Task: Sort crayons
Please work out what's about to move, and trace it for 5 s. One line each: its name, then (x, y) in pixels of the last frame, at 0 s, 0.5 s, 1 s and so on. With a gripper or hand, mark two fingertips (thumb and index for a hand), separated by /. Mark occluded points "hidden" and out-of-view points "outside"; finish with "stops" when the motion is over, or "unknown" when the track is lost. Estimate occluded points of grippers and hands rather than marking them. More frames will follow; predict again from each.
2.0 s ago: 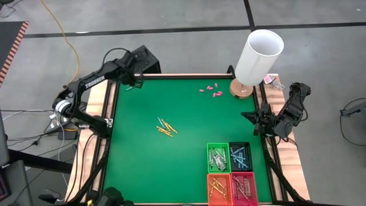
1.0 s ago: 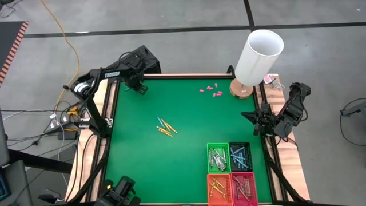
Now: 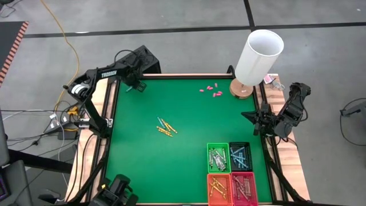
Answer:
blue crayon: (130, 88) (129, 86) (129, 88) (130, 88) (134, 89) (140, 88) hidden hidden hidden hidden (196, 110)
robot's left gripper: (132, 85)/(135, 86) (132, 87)/(135, 89) (131, 85)/(134, 87) (132, 86)/(135, 88) (133, 88)/(134, 88) (143, 85)/(143, 85) (163, 84)/(163, 84) (188, 104)/(188, 104) (204, 123)/(204, 123) (206, 129)/(206, 129) (191, 106)/(192, 108)

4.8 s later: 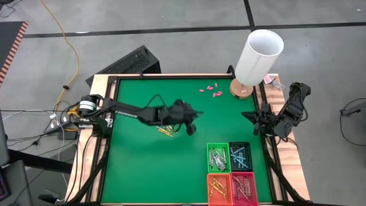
blue crayon: (198, 112) (192, 107) (187, 103) stops
robot's left gripper: (198, 116)/(199, 117) (183, 98)/(185, 101) (183, 99)/(185, 102) (181, 94)/(183, 97) (180, 97)/(182, 100) (184, 99)/(186, 101) stops

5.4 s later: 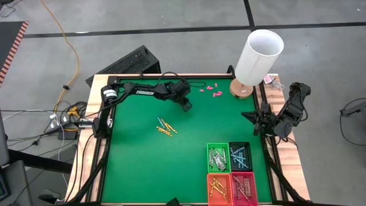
blue crayon: hidden hidden (181, 102) hidden (180, 101) hidden hidden (241, 147) (241, 149) (240, 150) (244, 154)
robot's left gripper: (185, 98)/(188, 101) (183, 96)/(184, 100) (181, 97)/(181, 102) (181, 101)/(180, 105) (179, 103)/(179, 103) (187, 98)/(187, 98) (216, 118)/(216, 118) (243, 145)/(243, 145) (244, 150)/(244, 150) (242, 149)/(242, 152) (234, 138)/(235, 144)

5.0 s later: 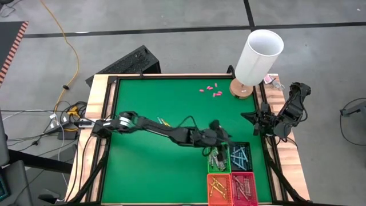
blue crayon: (161, 122) (161, 122) (161, 122) (161, 122) (161, 122) (161, 122) (162, 122) (166, 120) (194, 124) (225, 139) (239, 151)
yellow crayon: (166, 125) (166, 125) (166, 125) (166, 125) (166, 125) (166, 125) (169, 121) (175, 110) (183, 98) (189, 88) (192, 83)
yellow crayon: (172, 128) (172, 128) (172, 128) (172, 128) (172, 128) (172, 128) (176, 125) (188, 116) (199, 113) (207, 111) (210, 109)
robot's left gripper: (234, 138)/(235, 144) (187, 118)/(190, 123) (167, 119)/(169, 122) (160, 119)/(160, 123) (161, 118)/(160, 122) (162, 117)/(161, 121) (161, 121)/(160, 124) (162, 121)/(162, 121) (191, 121)/(191, 121) (223, 139)/(223, 139) (243, 153)/(243, 153)

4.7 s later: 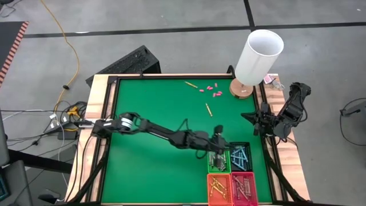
human hand: outside outside outside outside (178, 205)/(185, 201) (176, 202)/(183, 196) (172, 197)/(179, 186) (172, 196)/(178, 184) (172, 196)/(179, 185) (172, 197)/(178, 186) (173, 199)/(178, 189)
robot's left gripper: (235, 147)/(235, 147) (242, 154)/(242, 156) (237, 144)/(238, 151) (209, 103)/(210, 108) (196, 89)/(196, 93) (192, 88)/(191, 92) (190, 84)/(189, 87) (192, 84)/(191, 87) (190, 88)/(189, 91) (188, 90)/(188, 91) (188, 88)/(188, 88)

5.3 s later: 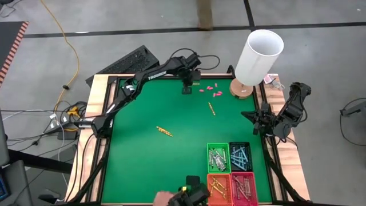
yellow crayon: (193, 84) (205, 97) (219, 155) (227, 185) (226, 188) (222, 186) (220, 185) stops
robot's left gripper: (192, 84)/(192, 84) (203, 96)/(203, 96) (218, 153)/(218, 153) (232, 184)/(232, 184) (228, 186)/(228, 187) (225, 184)/(224, 188) (227, 170)/(226, 177) (202, 144)/(201, 150) (183, 131)/(183, 136) (171, 130)/(172, 137) (199, 175)/(198, 182)

